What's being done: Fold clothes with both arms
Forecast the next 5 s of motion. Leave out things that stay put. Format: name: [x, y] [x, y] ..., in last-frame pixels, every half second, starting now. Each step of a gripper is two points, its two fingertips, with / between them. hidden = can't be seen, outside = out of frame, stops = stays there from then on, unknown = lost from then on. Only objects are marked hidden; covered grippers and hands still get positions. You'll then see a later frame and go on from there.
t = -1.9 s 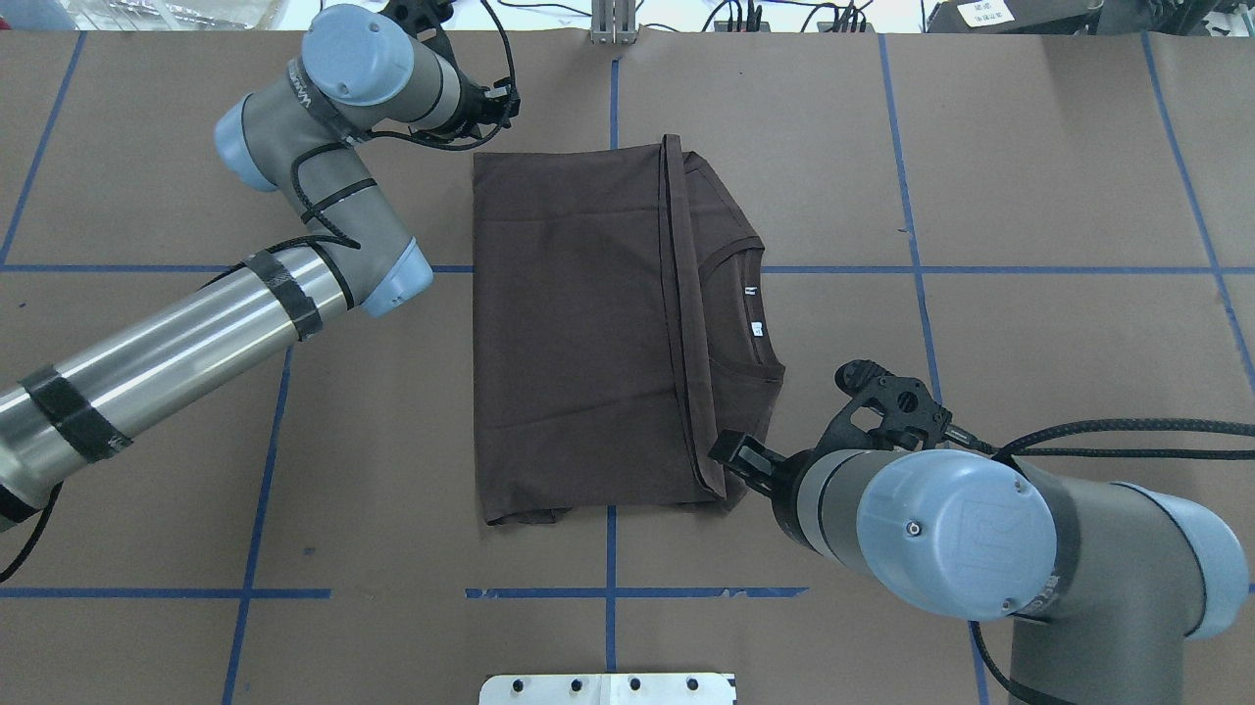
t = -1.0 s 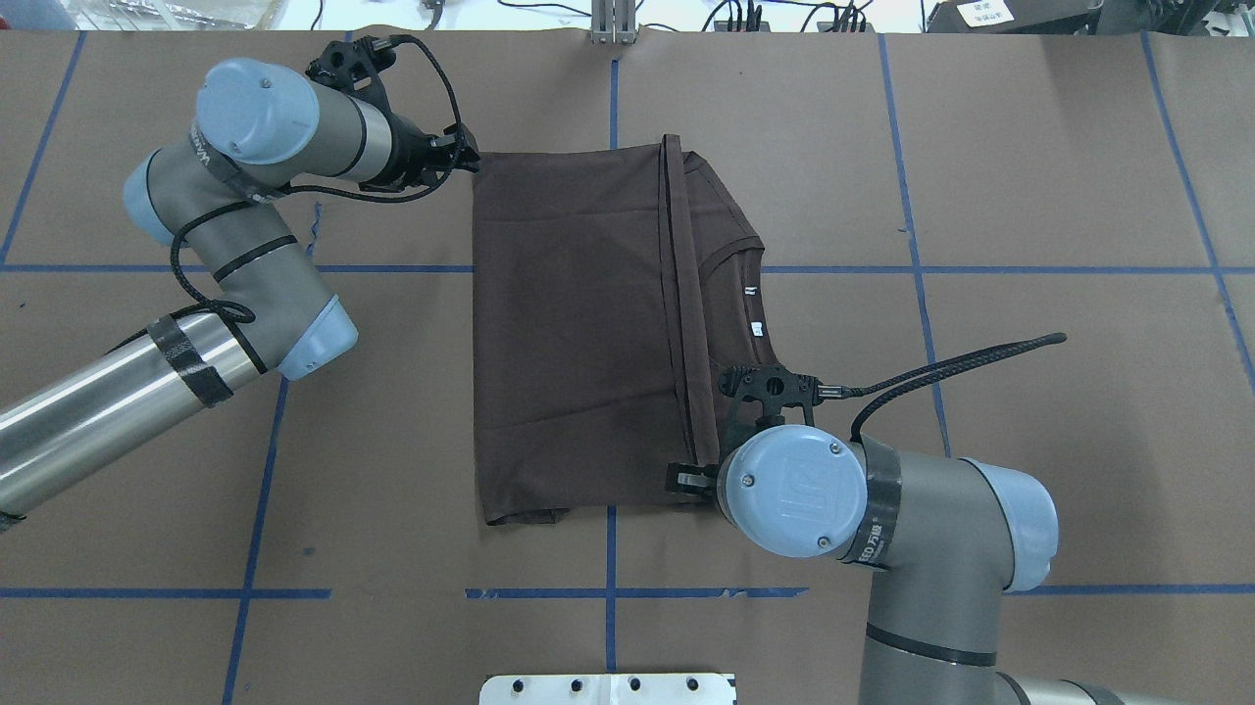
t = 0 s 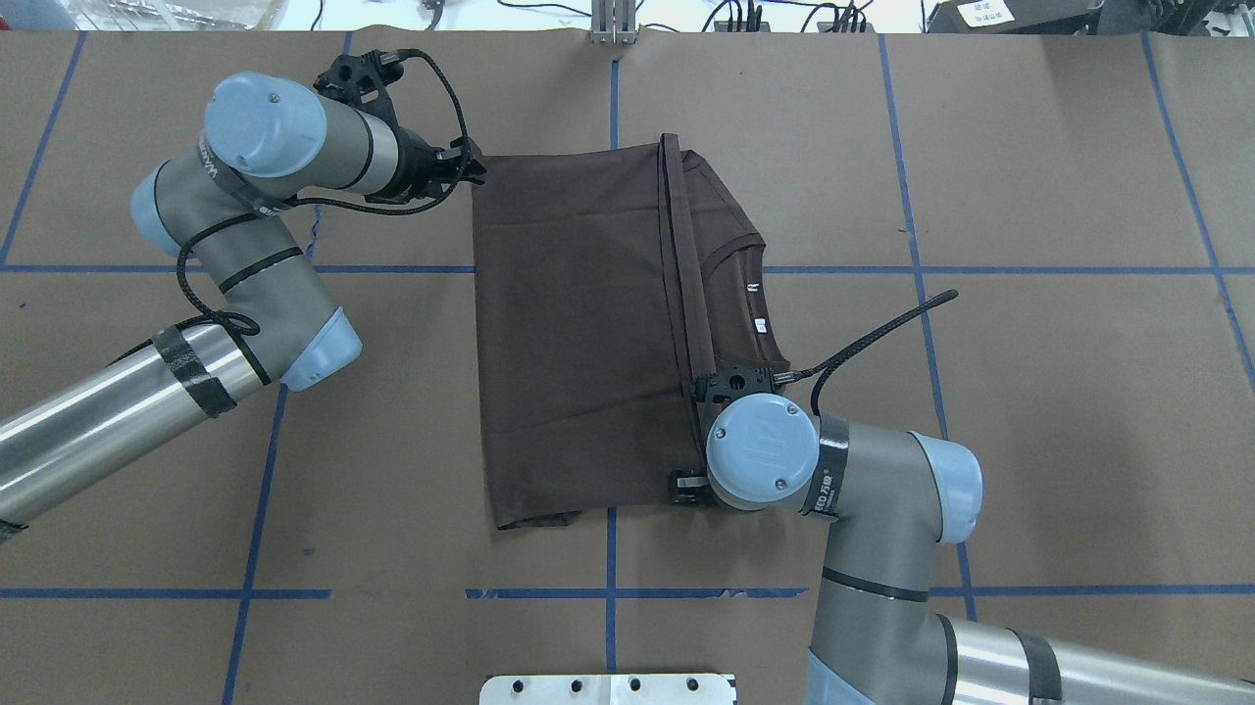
robot's right gripper: [701, 493]/[774, 486] [753, 485]/[828, 477] [853, 487]/[930, 476] [761, 441]/[837, 436] [726, 380]/[798, 377] [771, 347]/[843, 343] [727, 371]/[796, 394] [708, 415]/[755, 453] [726, 431]/[773, 470] [734, 439]/[775, 473] [739, 445]/[768, 469]

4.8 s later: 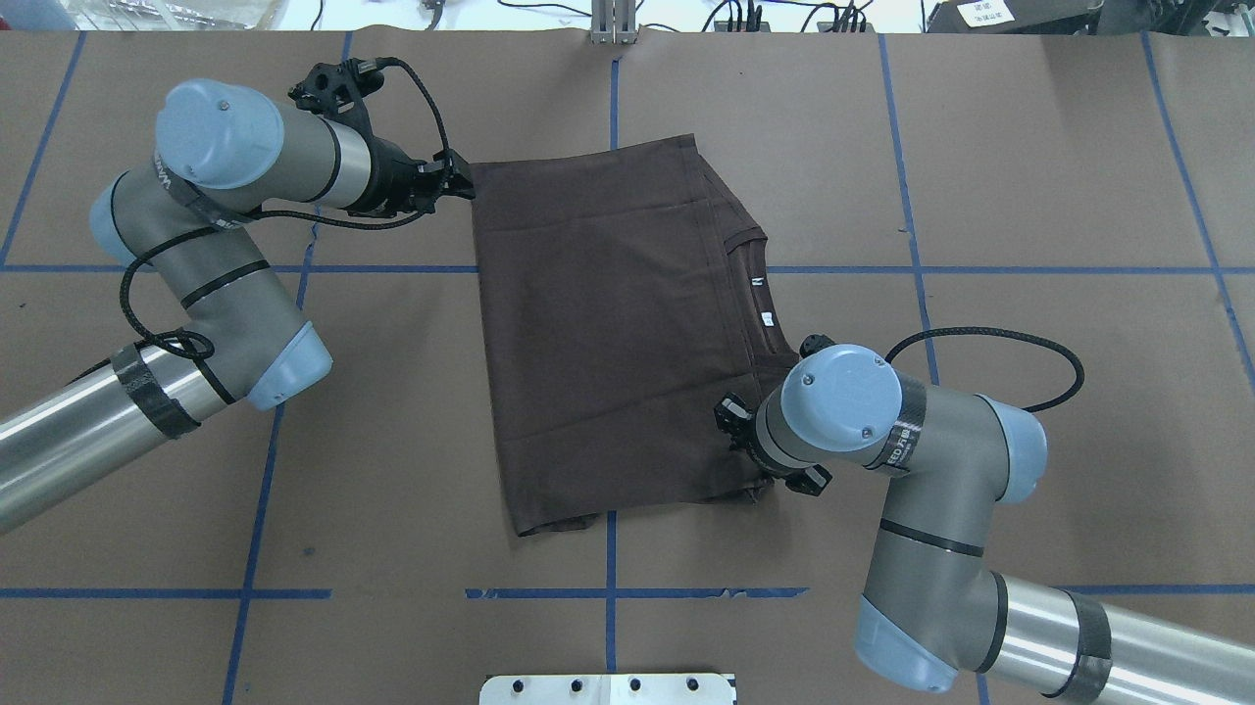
dark brown T-shirt: [625, 335] [625, 335] [625, 335] [625, 348] [632, 384] [633, 387] [635, 391] [635, 392] [636, 392] [638, 397] [639, 430]
robot's left gripper: [435, 205]/[472, 192] [435, 205]/[472, 192] [434, 206]/[471, 192] [428, 222]/[466, 206] [432, 300]/[470, 280] [457, 433]/[498, 411] [467, 564]/[510, 540] [476, 592]/[513, 572] [479, 587]/[510, 569] [498, 576]/[499, 575] [499, 594]/[501, 593]
robot's right gripper: [739, 445]/[769, 470] [738, 446]/[765, 468] [749, 456]/[752, 458] [738, 478]/[741, 480] [730, 533]/[733, 536] [734, 538]/[737, 541] [736, 538]/[739, 541] [737, 538]/[740, 541] [739, 539]/[742, 542] [738, 539]/[742, 542] [757, 551]/[761, 554]

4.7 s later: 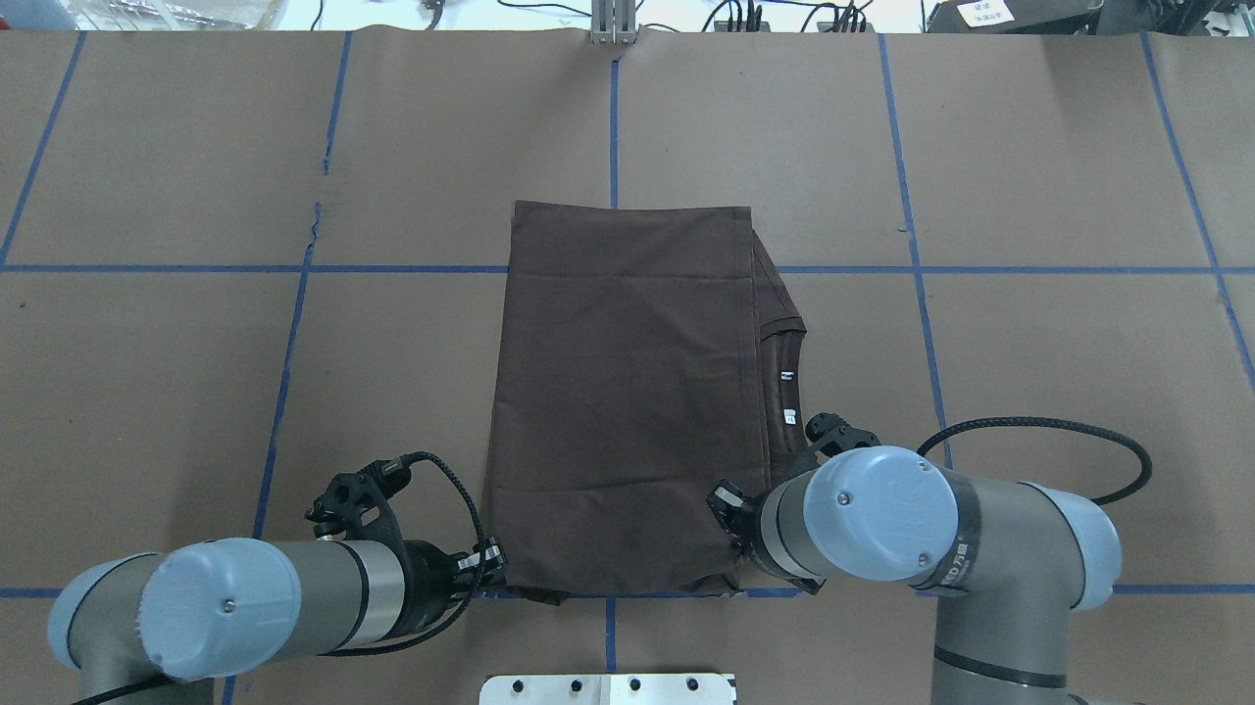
dark brown T-shirt: [639, 401] [639, 429] [639, 386] [640, 365] [641, 343] stops
robot's left gripper: [499, 576]/[500, 575] [501, 601]/[503, 600] [513, 463]/[515, 462] [518, 327]/[519, 326] [490, 218]/[493, 216] [402, 168]/[461, 148] [250, 149]/[318, 155] outside/[34, 150] outside outside outside
robot's right gripper: [741, 541]/[744, 544] [765, 548]/[769, 552] [766, 444]/[769, 447] [751, 335]/[754, 338] [724, 214]/[731, 221] [747, 112]/[793, 148] [938, 139]/[1003, 163] [1219, 148]/outside outside outside outside

